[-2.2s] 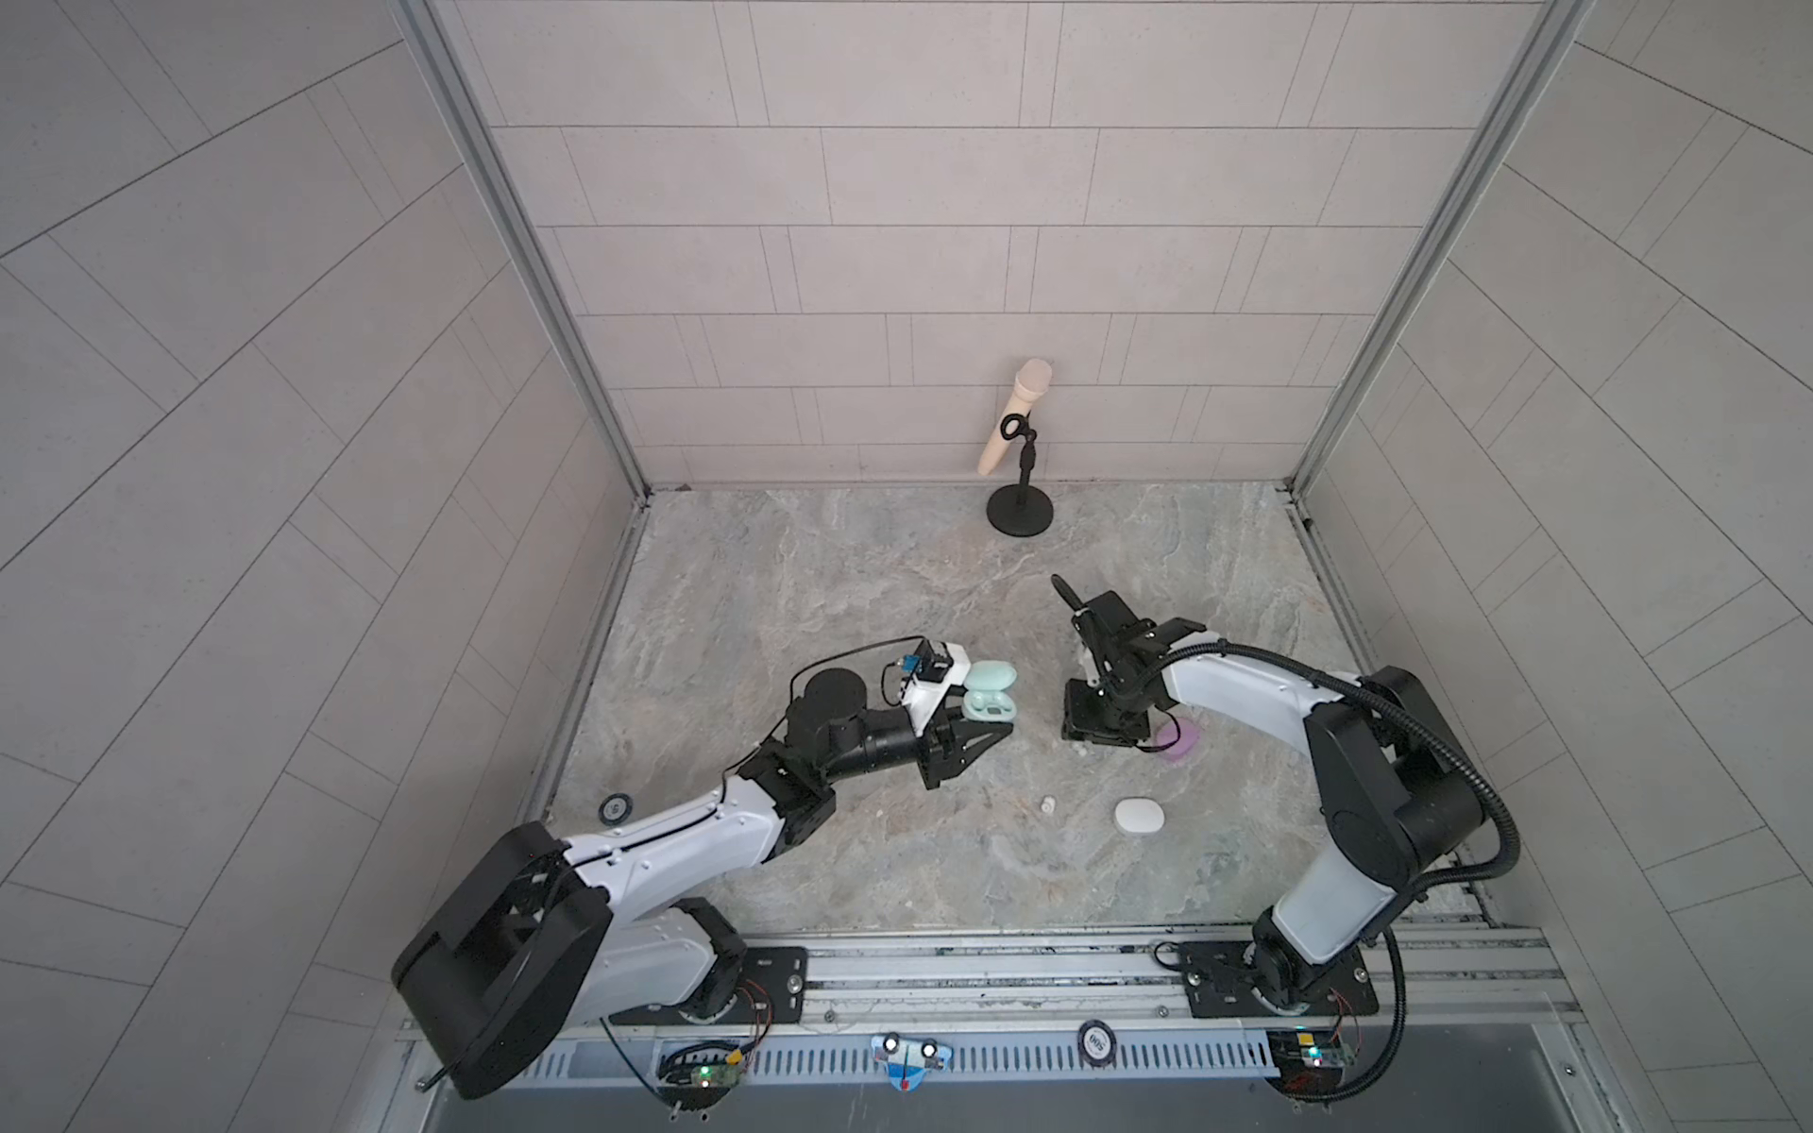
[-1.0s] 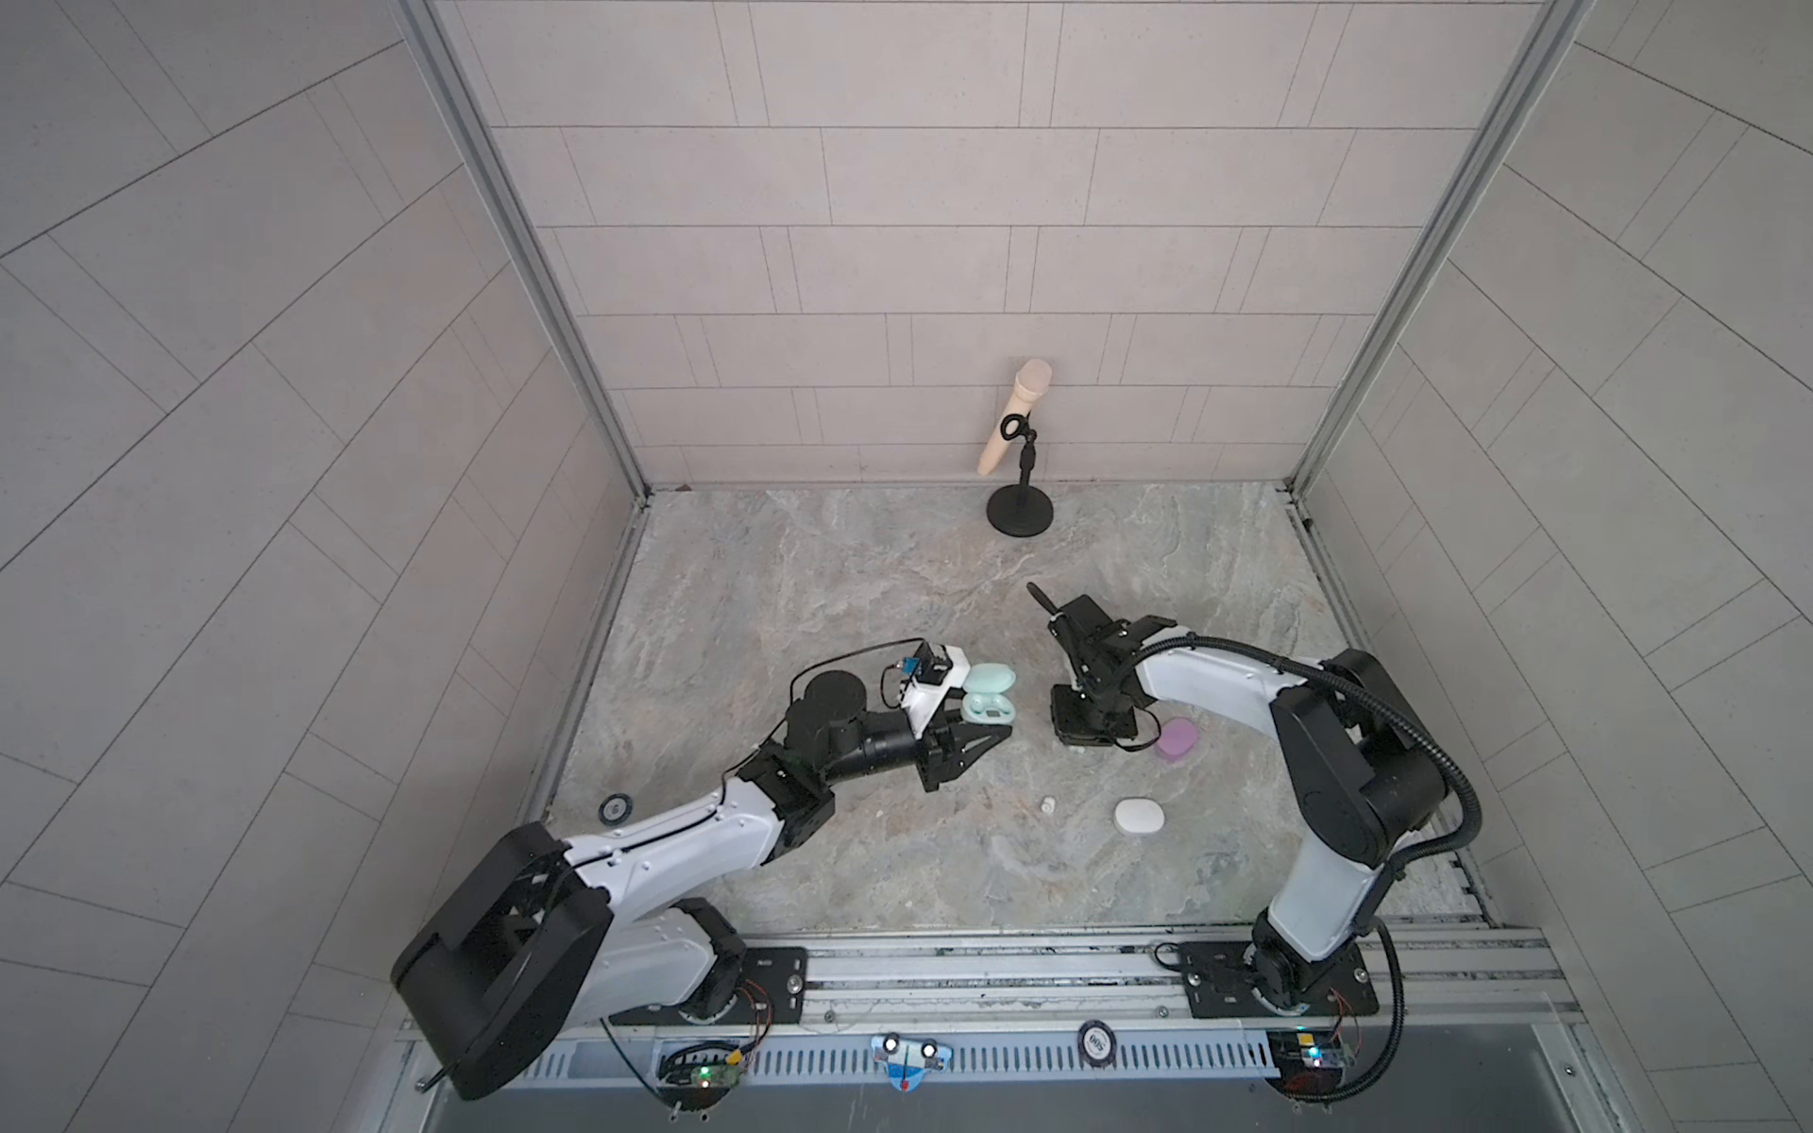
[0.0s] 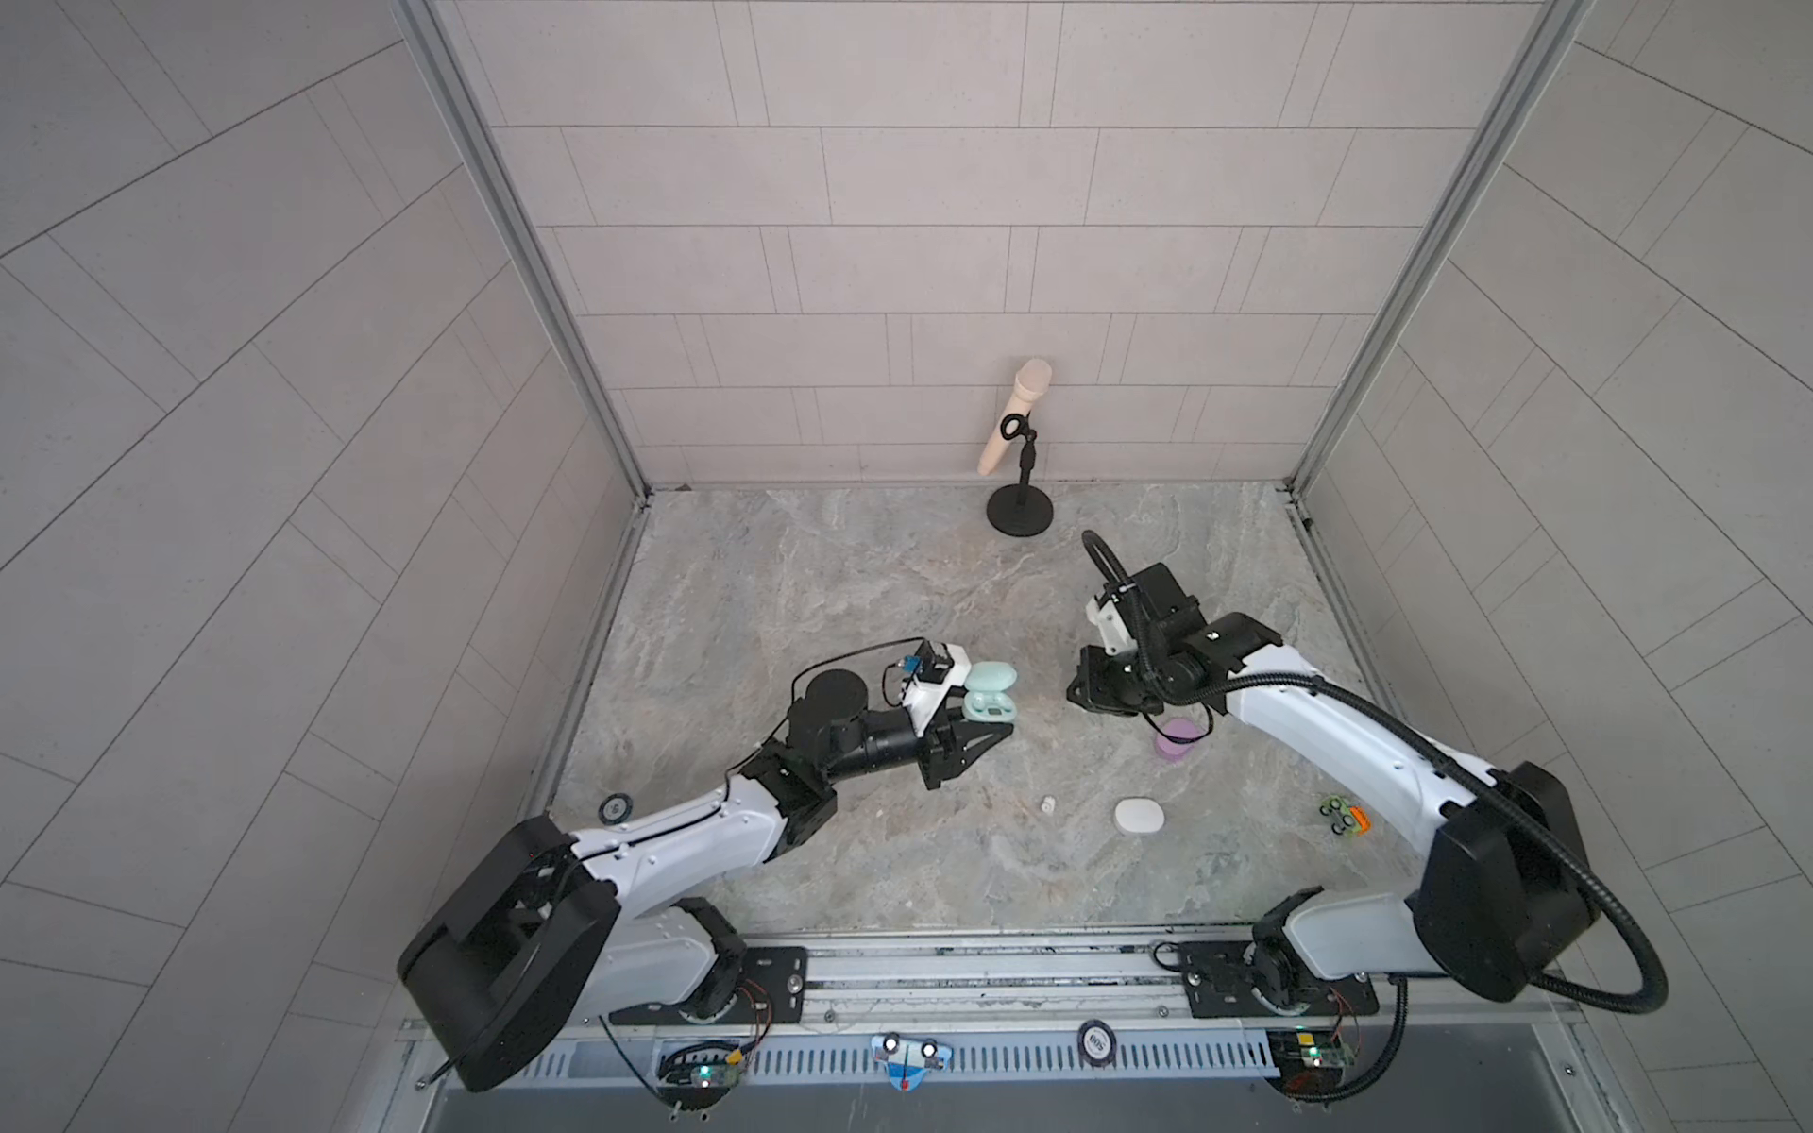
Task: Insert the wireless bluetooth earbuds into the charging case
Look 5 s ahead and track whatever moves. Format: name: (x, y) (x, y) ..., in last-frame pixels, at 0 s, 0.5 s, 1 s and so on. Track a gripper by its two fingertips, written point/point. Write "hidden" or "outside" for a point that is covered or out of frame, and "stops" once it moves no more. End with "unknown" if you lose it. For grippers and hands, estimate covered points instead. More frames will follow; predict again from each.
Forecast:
mint green charging case: (989, 691) (1004, 670) (1023, 653) stops
mint green earbud: hidden hidden (1070, 657) (1052, 655) (1042, 659) (1035, 662) (1032, 665) stops
left gripper: (1014, 728)/(1000, 702) (1029, 707)/(1015, 681) (1048, 690)/(1033, 665) stops
right gripper: (1068, 694)/(1074, 700) (1066, 646)/(1069, 653) (1065, 639)/(1067, 647) (1049, 647)/(1052, 652) (1041, 651)/(1044, 656) (1035, 651)/(1038, 659) (1032, 654)/(1035, 660) (1031, 659)/(1034, 665) stops

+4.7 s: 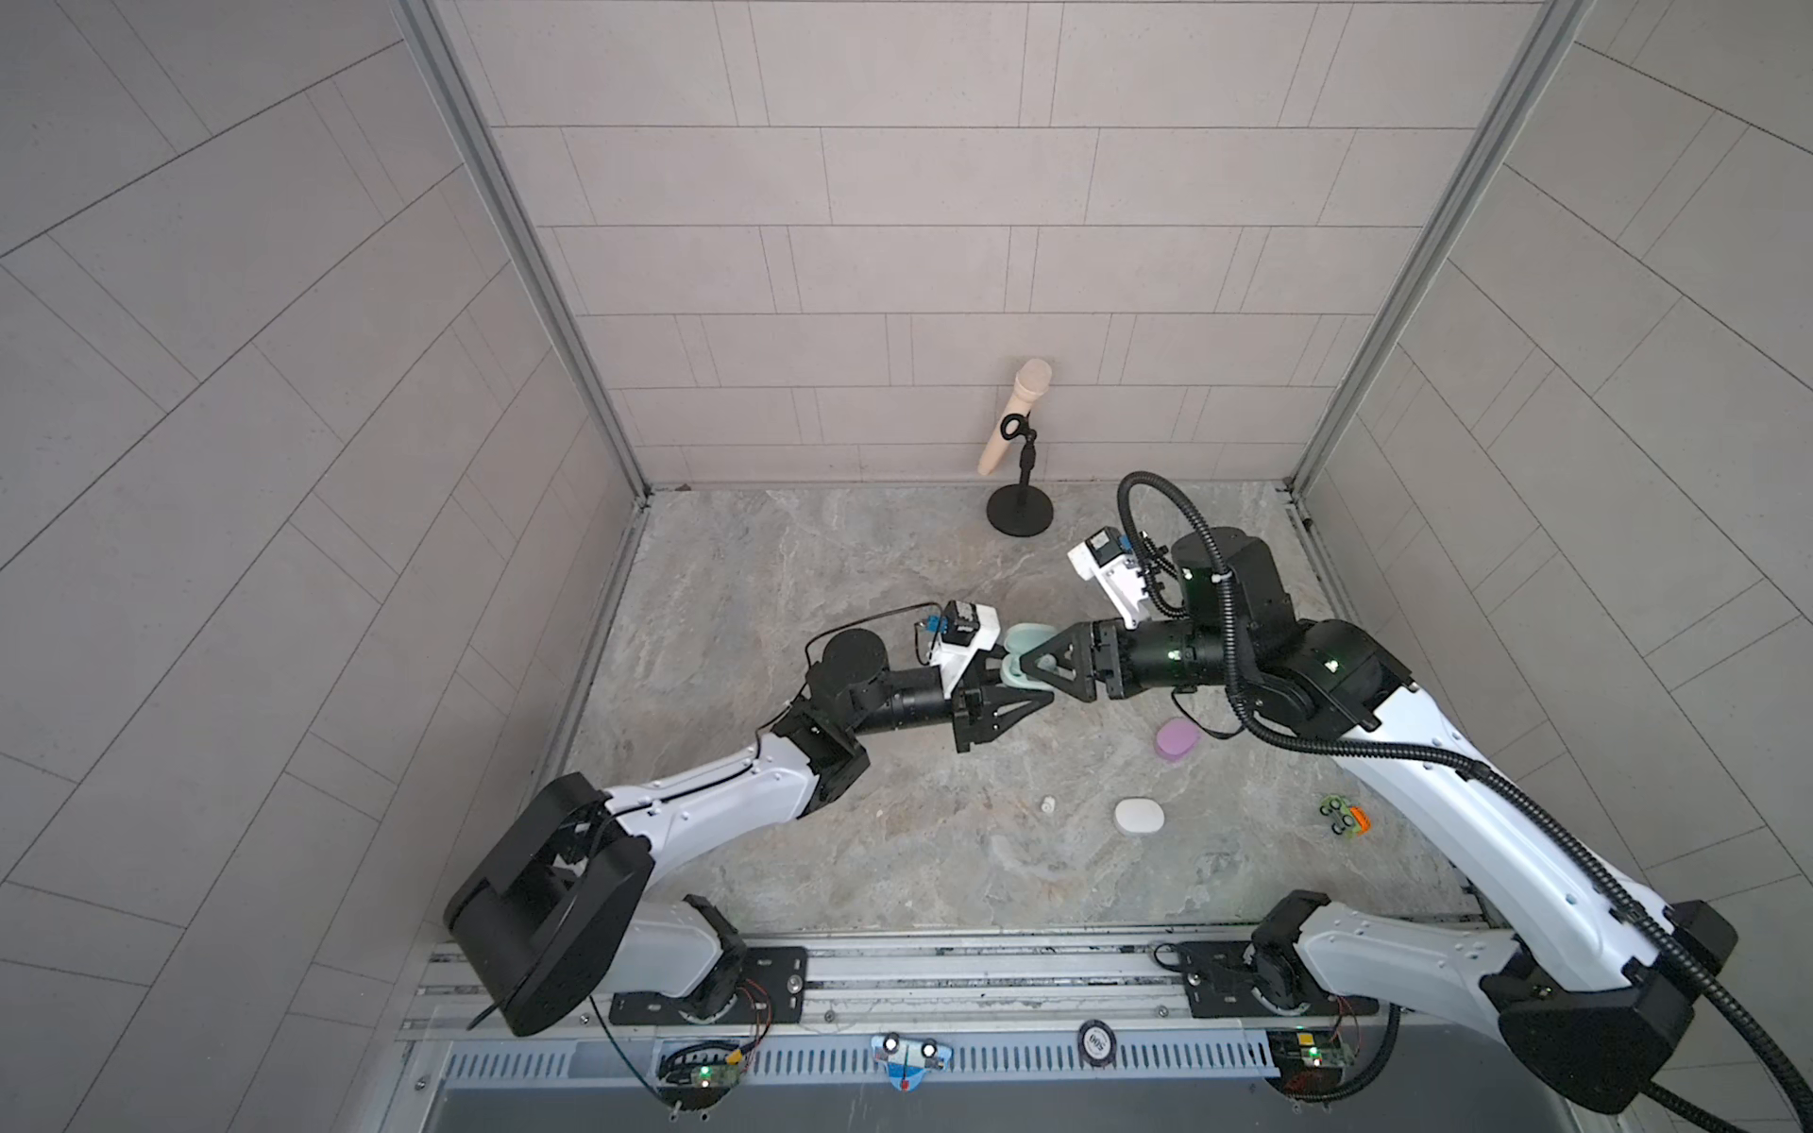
mint green charging case: (1028, 654) (1028, 653) (1028, 651) (1025, 652) (1025, 654) (1024, 654) (1023, 654) (1010, 651) (948, 638) (912, 646) (899, 654)
mint green earbud: (1020, 671) (1018, 670) (1016, 668) (1014, 666) (1014, 668) (1013, 668) (1011, 668) (999, 666) (939, 653) (905, 663) (894, 671)
left gripper: (1054, 694)/(1040, 668) (1054, 692)/(1040, 667) (1053, 690)/(1039, 665) (1051, 688)/(1037, 664) (1049, 688)/(1035, 666) (1048, 688)/(1034, 666) (1048, 689)/(1034, 666) (1036, 687)/(1021, 662) (977, 668)/(959, 647) (943, 673)/(925, 655) (932, 680)/(913, 663)
right gripper: (1017, 660)/(1023, 668) (1019, 662)/(1024, 670) (1027, 663)/(1031, 671) (1039, 663)/(1043, 671) (1019, 663)/(1025, 671) (1014, 661)/(1019, 670) (1011, 660)/(1017, 668) (1015, 662)/(1020, 671) (1021, 671)/(1027, 683) (980, 680)/(994, 693) (961, 684)/(980, 702)

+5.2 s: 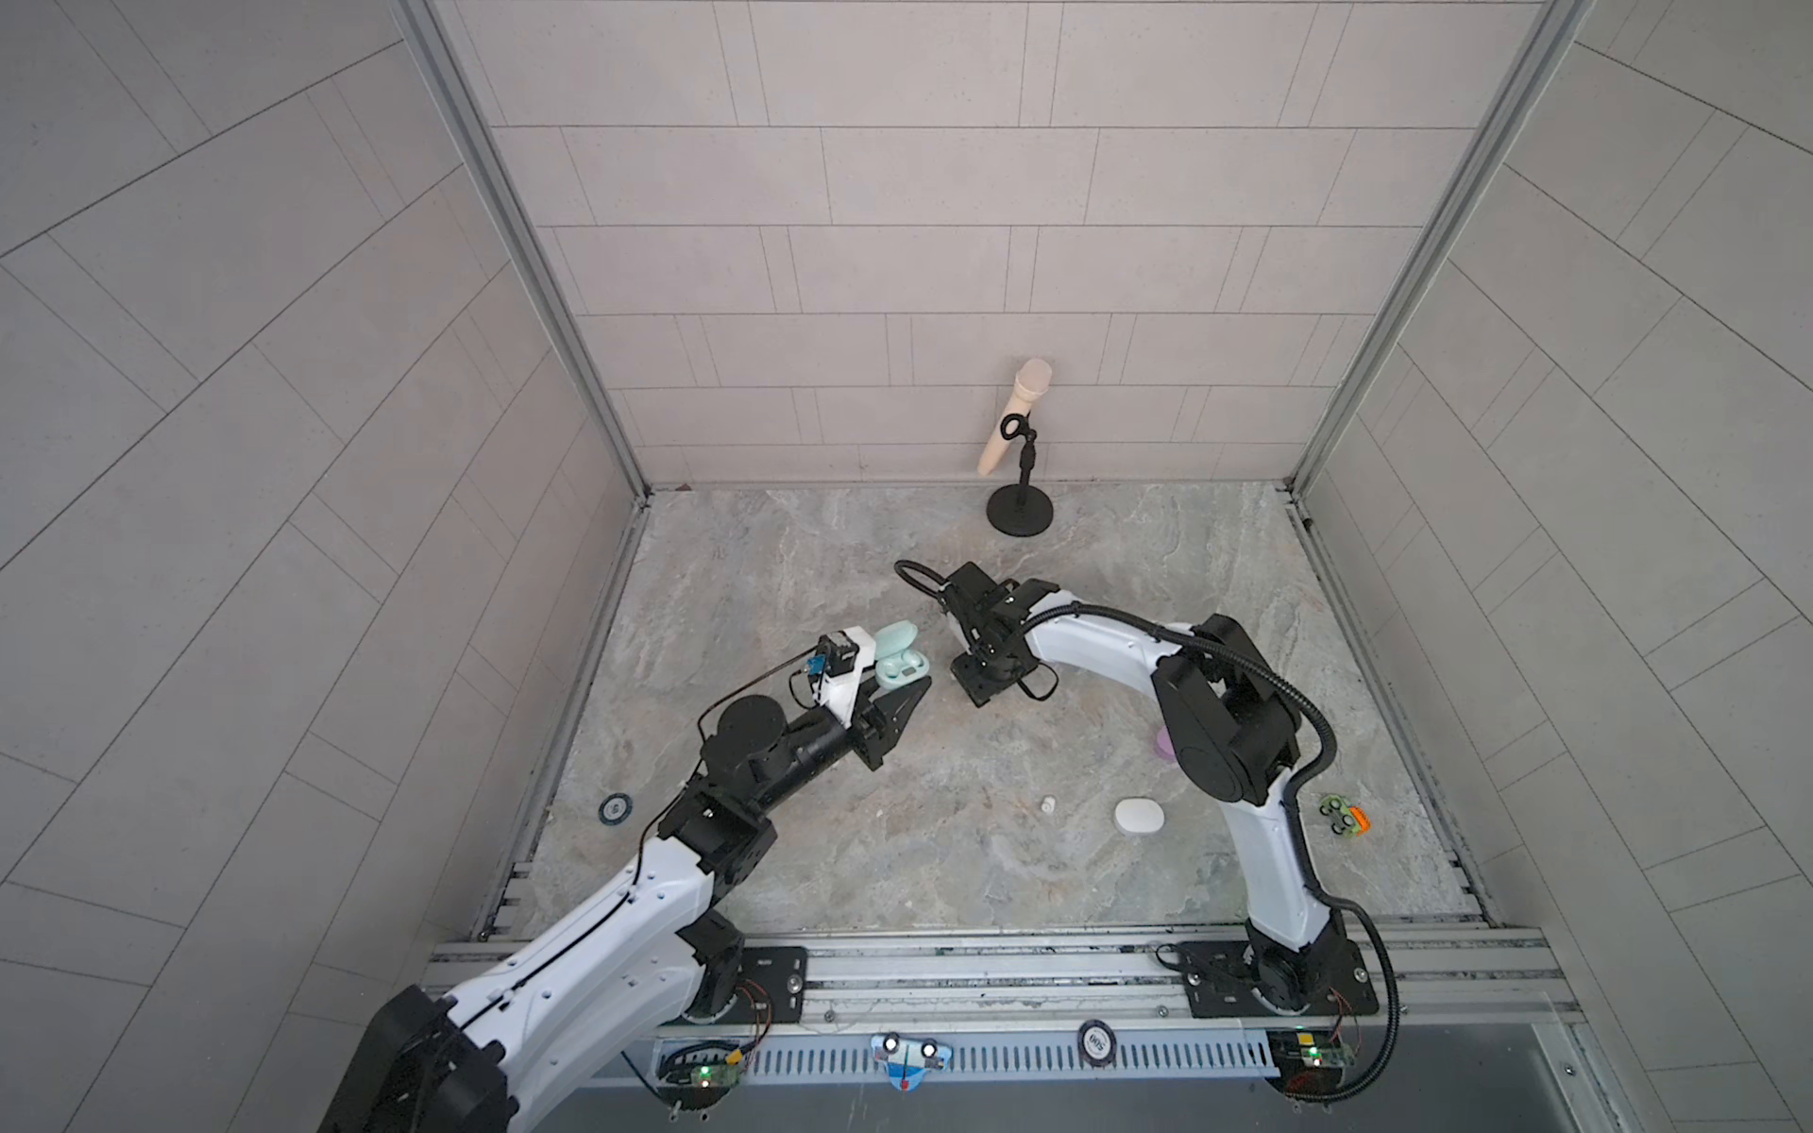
mint green charging case: (898, 654) (897, 655) (896, 656) (895, 657) (895, 657) (895, 657) (895, 657) (898, 657) (912, 659) (946, 643) (983, 629)
mint green earbud: (892, 671) (892, 672) (890, 673) (889, 674) (889, 674) (889, 674) (889, 674) (892, 674) (904, 676) (938, 660) (974, 646)
mint green earbud: (952, 671) (952, 671) (952, 671) (952, 671) (952, 671) hidden hidden hidden hidden hidden (1009, 623)
left gripper: (932, 680)/(912, 663) (931, 680)/(911, 663) (930, 680)/(910, 663) (929, 680)/(909, 663) (929, 680)/(909, 663) (929, 680)/(909, 663) (929, 680)/(909, 663) (931, 681)/(912, 663) (942, 684)/(924, 665) (974, 671)/(957, 651) (1011, 660)/(994, 640)
right gripper: (960, 685)/(980, 705) (957, 673)/(976, 693) (955, 663)/(970, 680) (948, 655)/(959, 667) (935, 656)/(947, 666) (932, 664)/(943, 674) (932, 666)/(942, 674) (941, 666)/(949, 672) (987, 654)/(994, 661) (1025, 629)/(1028, 634) (1009, 615)/(1011, 623)

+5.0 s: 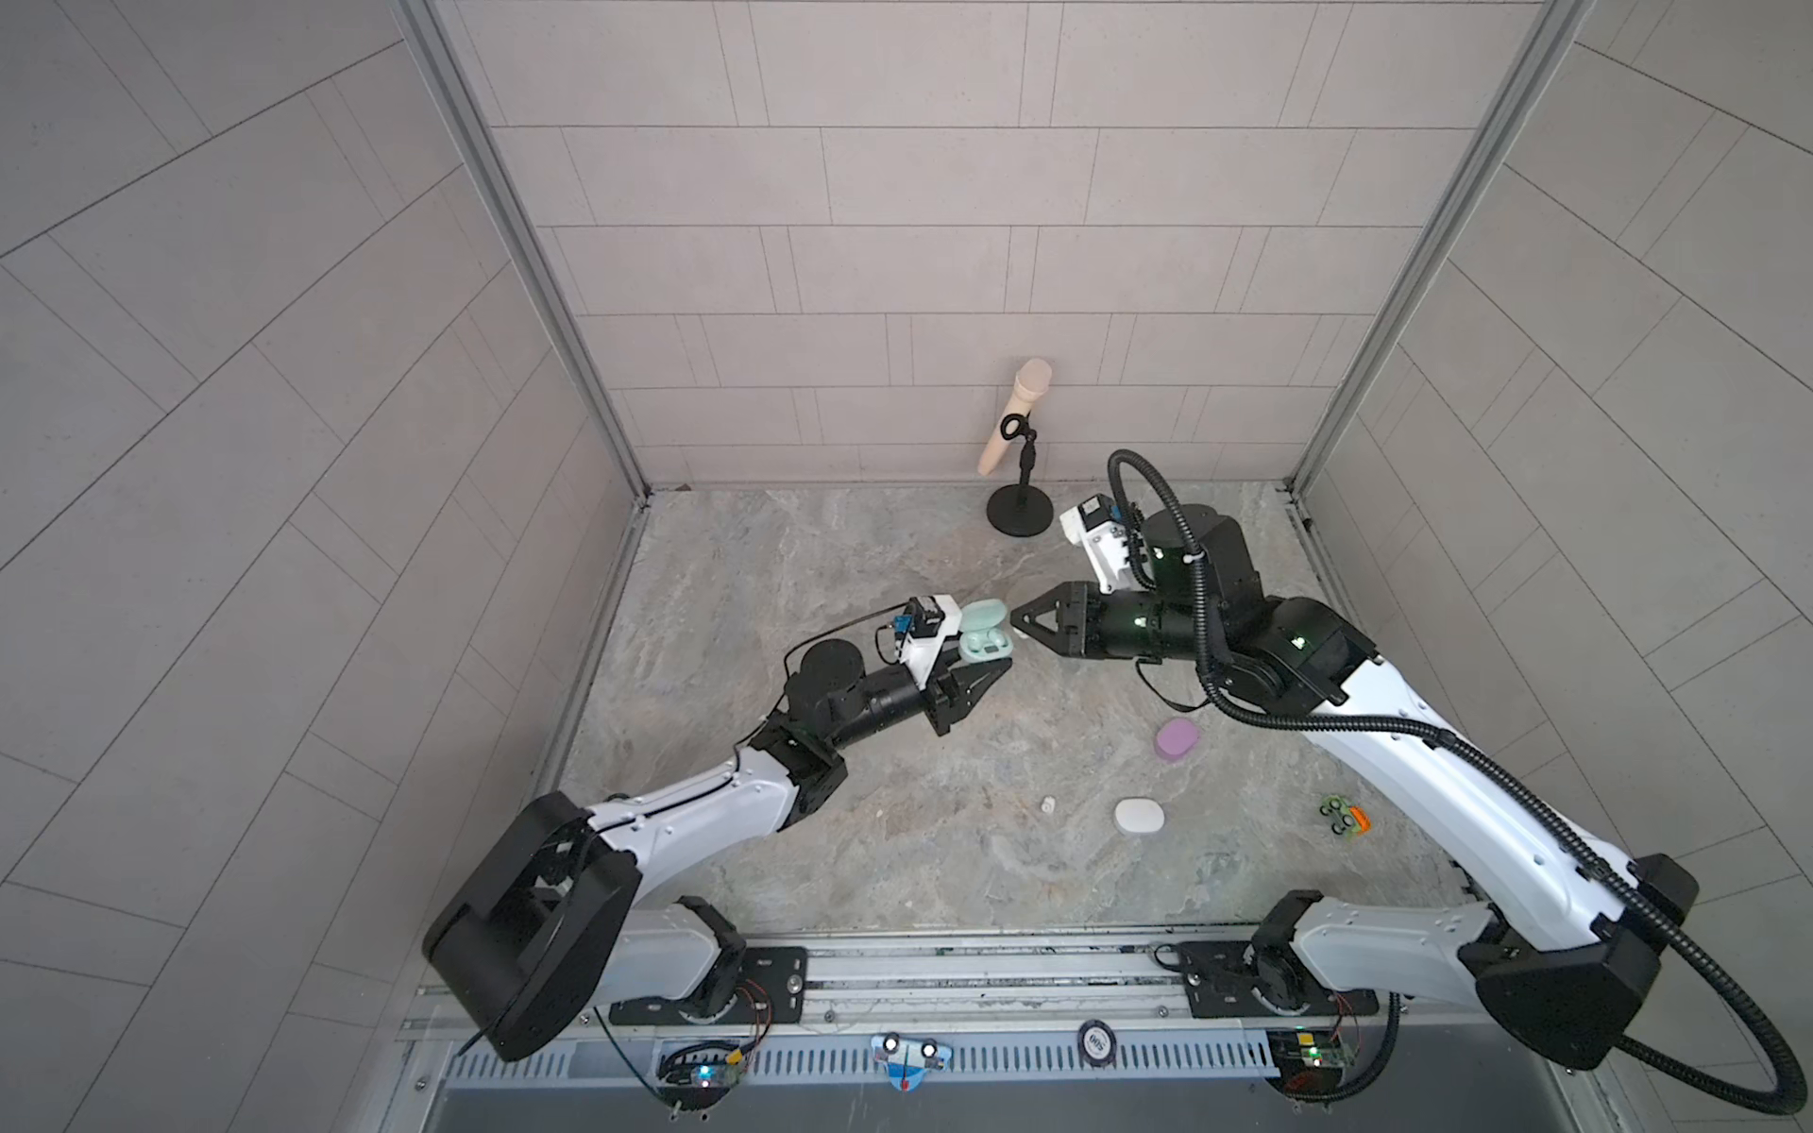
right gripper: (1009, 615)/(1011, 623) (983, 620)/(986, 629) (974, 624)/(977, 633) (965, 628)/(968, 637) (968, 629)/(972, 637) (975, 629)/(980, 637) (982, 622)/(988, 630) (997, 581)/(1000, 593) (990, 626)/(997, 638) (964, 644)/(979, 661) (955, 657)/(974, 674)

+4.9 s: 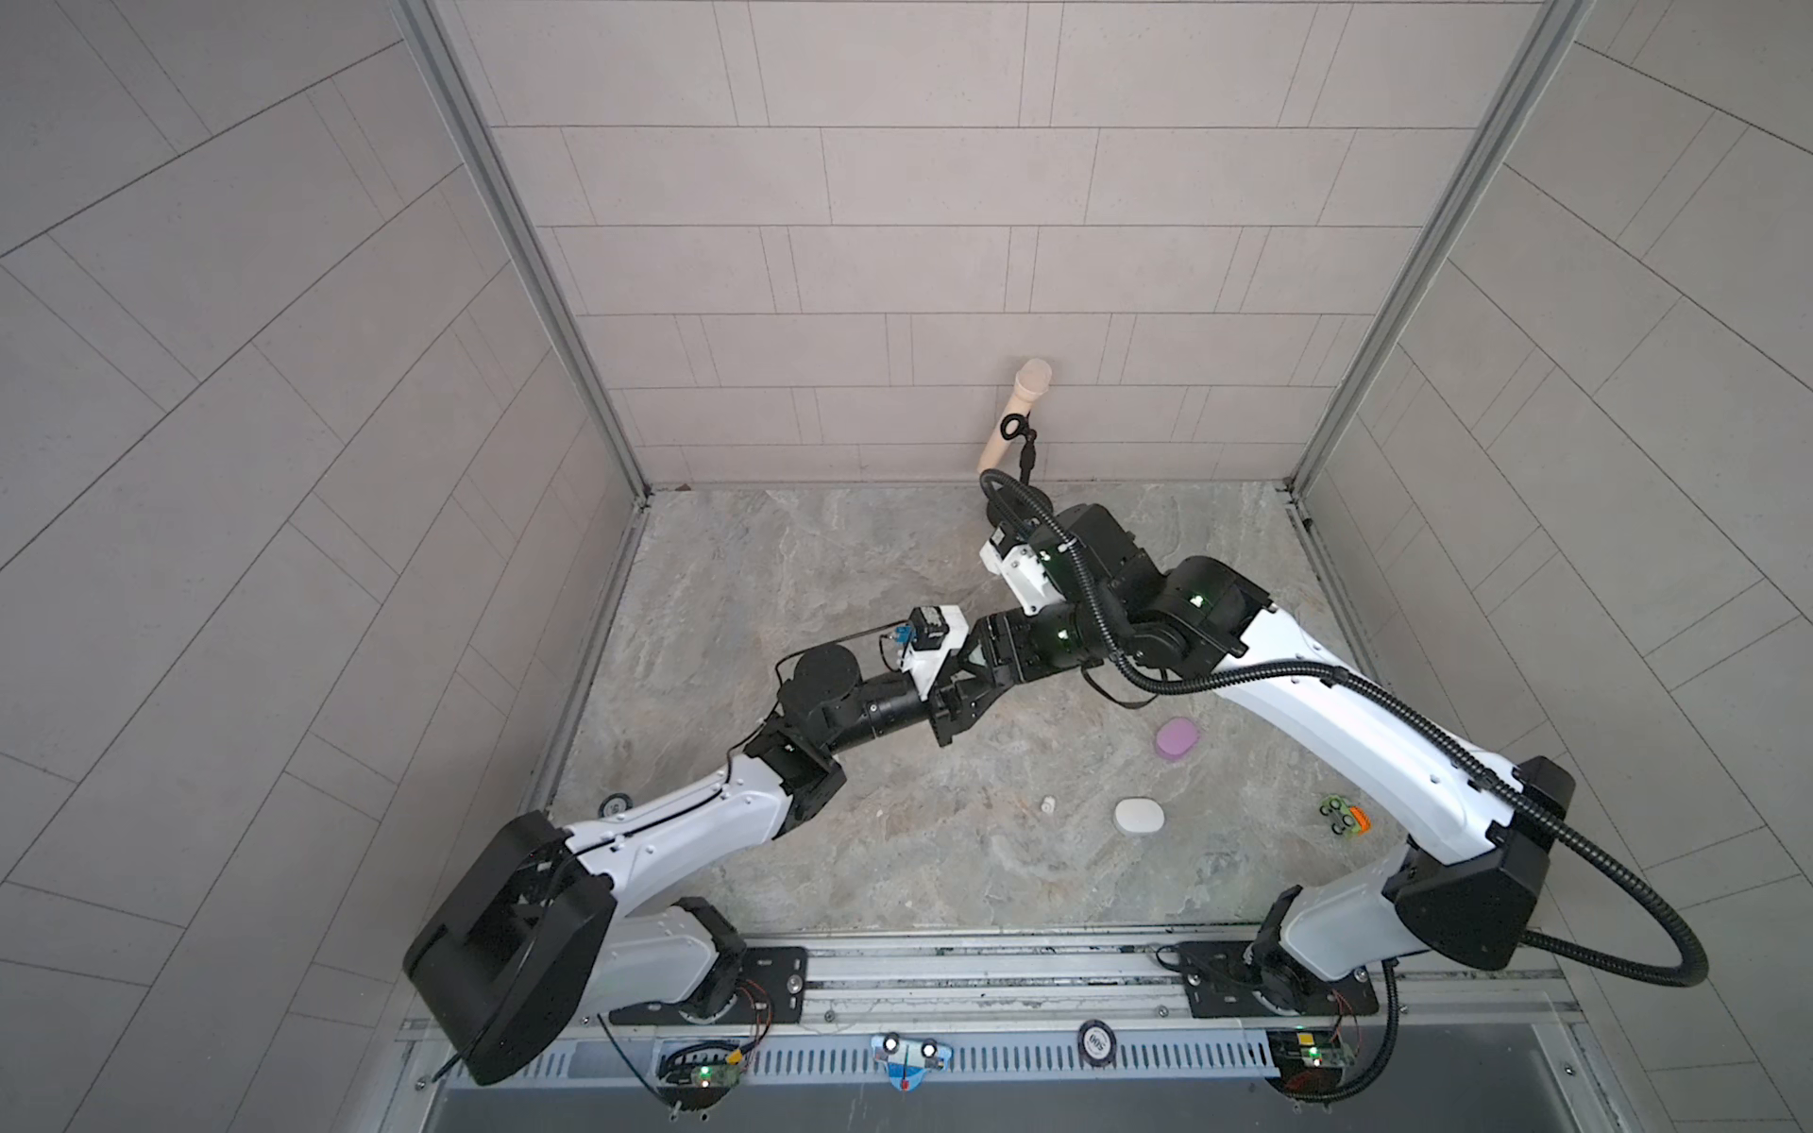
left gripper: (1020, 674)/(1003, 649) (1023, 680)/(997, 643) (1005, 702)/(948, 650) (988, 700)/(924, 654) (985, 699)/(923, 654) (982, 698)/(918, 654) (979, 699)/(914, 656) (974, 709)/(911, 666) stops
right gripper: (955, 657)/(974, 674) (957, 657)/(972, 671) (1050, 659)/(1065, 674) (1117, 691)/(1138, 696) (1133, 702)/(1160, 704) (1131, 699)/(1168, 700) (1132, 706)/(1174, 706) (1125, 781)/(1168, 781) (1116, 824)/(1167, 824) stops

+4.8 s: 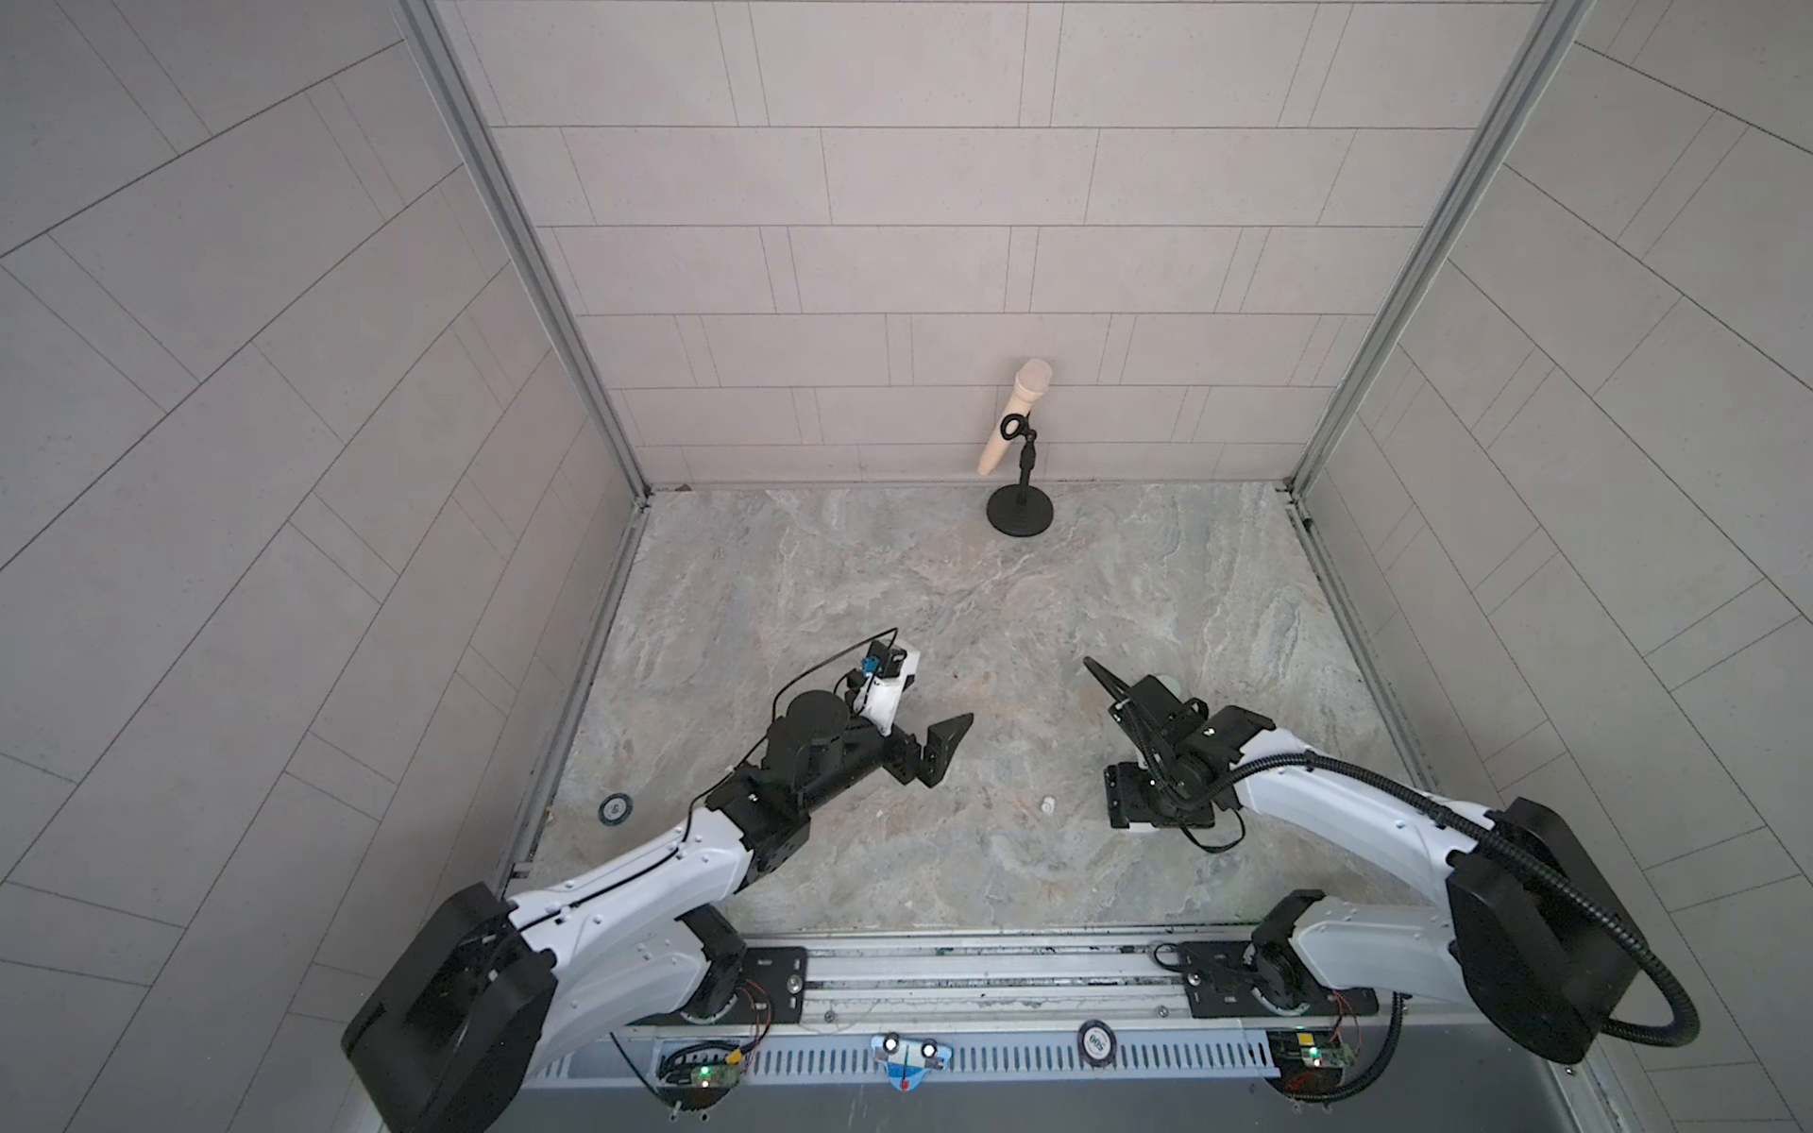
left gripper: (974, 714)/(909, 671) (974, 714)/(909, 671) (976, 717)/(914, 673) (1008, 753)/(960, 698) (1044, 775)/(1009, 715) (1071, 773)/(1042, 717) (1074, 765)/(1051, 719) stops
right gripper: (1116, 824)/(1161, 824) (1119, 827)/(1159, 827) (1119, 820)/(1159, 820) (1090, 770)/(1118, 782) (1056, 736)/(1078, 757) (1031, 731)/(1057, 753) stops

